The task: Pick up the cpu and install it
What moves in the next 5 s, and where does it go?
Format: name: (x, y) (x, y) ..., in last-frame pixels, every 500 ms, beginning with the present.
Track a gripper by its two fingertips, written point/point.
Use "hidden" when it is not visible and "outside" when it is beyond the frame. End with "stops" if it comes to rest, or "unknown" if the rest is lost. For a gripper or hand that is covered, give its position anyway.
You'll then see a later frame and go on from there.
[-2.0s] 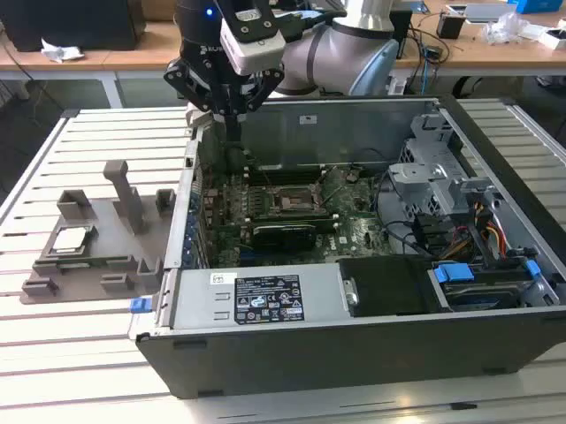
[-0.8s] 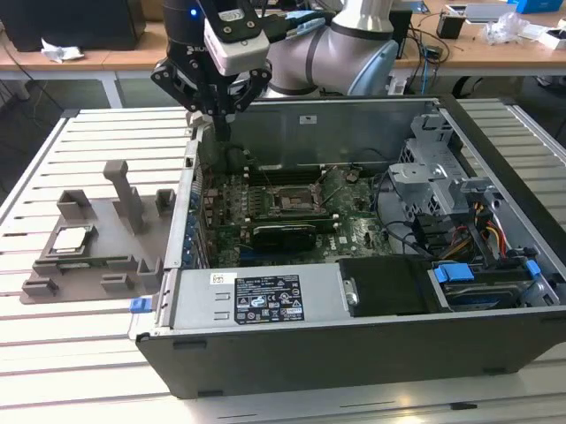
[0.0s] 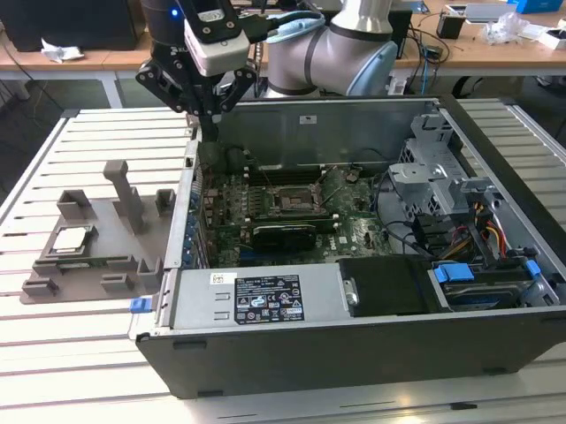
gripper: (216, 138)/(216, 138) (208, 138)/(208, 138) (201, 138)/(201, 138) (193, 139)/(192, 139) (188, 139)/(187, 139) (183, 139)/(182, 139) (176, 139)/(176, 139) (166, 139)/(165, 139) (154, 139)/(154, 139) (141, 139)/(141, 139) (133, 140)/(133, 140)

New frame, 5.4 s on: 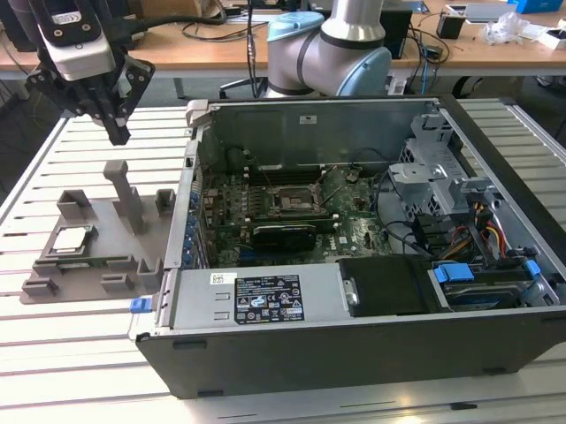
gripper: (127, 140)/(126, 140) (118, 140)/(118, 140) (111, 140)/(110, 140) (104, 140)/(103, 140) (97, 140)/(96, 140) (91, 140)/(90, 140) (83, 141)/(83, 141) (76, 141)/(75, 141) (70, 141)/(69, 141) (63, 141)/(62, 141) (55, 141)/(54, 141)

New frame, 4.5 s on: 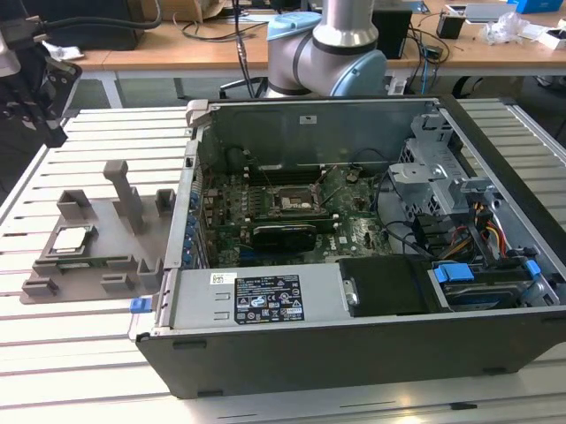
gripper: (63, 141)/(62, 141) (55, 141)/(54, 141) (49, 141)/(48, 141) (42, 141)/(42, 141) (35, 142)/(35, 142) (30, 142)/(29, 142) (24, 142)/(24, 142) (18, 142)/(17, 142) (11, 142)/(10, 142) (3, 142)/(2, 142) outside

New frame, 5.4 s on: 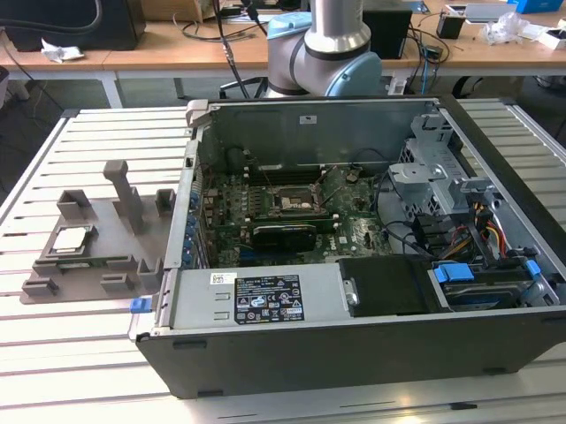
gripper: outside outside outside (4, 143)/outside (15, 141)/outside (11, 146)/outside (11, 146)/outside (13, 147)/outside (16, 152)/outside (20, 158)/outside (23, 164)/outside

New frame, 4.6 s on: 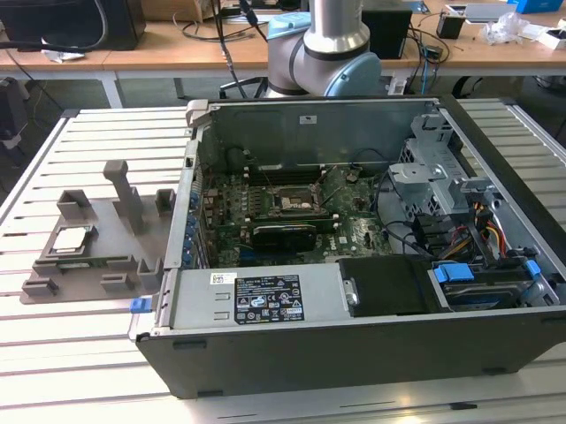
gripper: (21, 160)/outside (24, 164)/outside (26, 167)/outside (28, 170)/outside (30, 174)/outside (31, 176)/outside (34, 179)/outside (37, 184)/(2, 185) (40, 187)/(5, 188) (41, 188)/(7, 189) (43, 190)/(9, 191)

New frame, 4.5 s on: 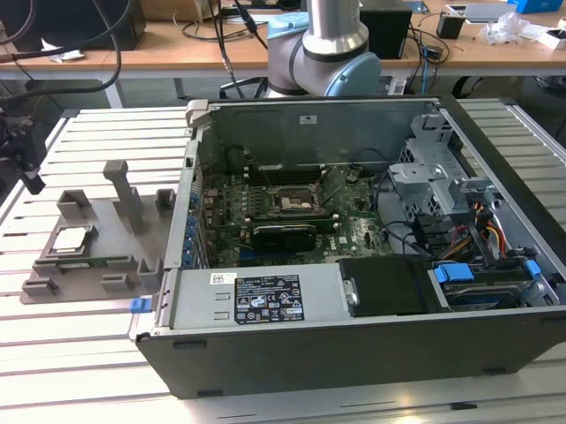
gripper: (41, 188)/(7, 189) (43, 190)/(9, 191) (46, 190)/(12, 191) (49, 189)/(15, 191) (51, 191)/(18, 193) (52, 193)/(19, 195) (54, 196)/(21, 197) (55, 198)/(23, 199) (56, 200)/(24, 201) (58, 203)/(26, 204) (59, 205)/(28, 206)

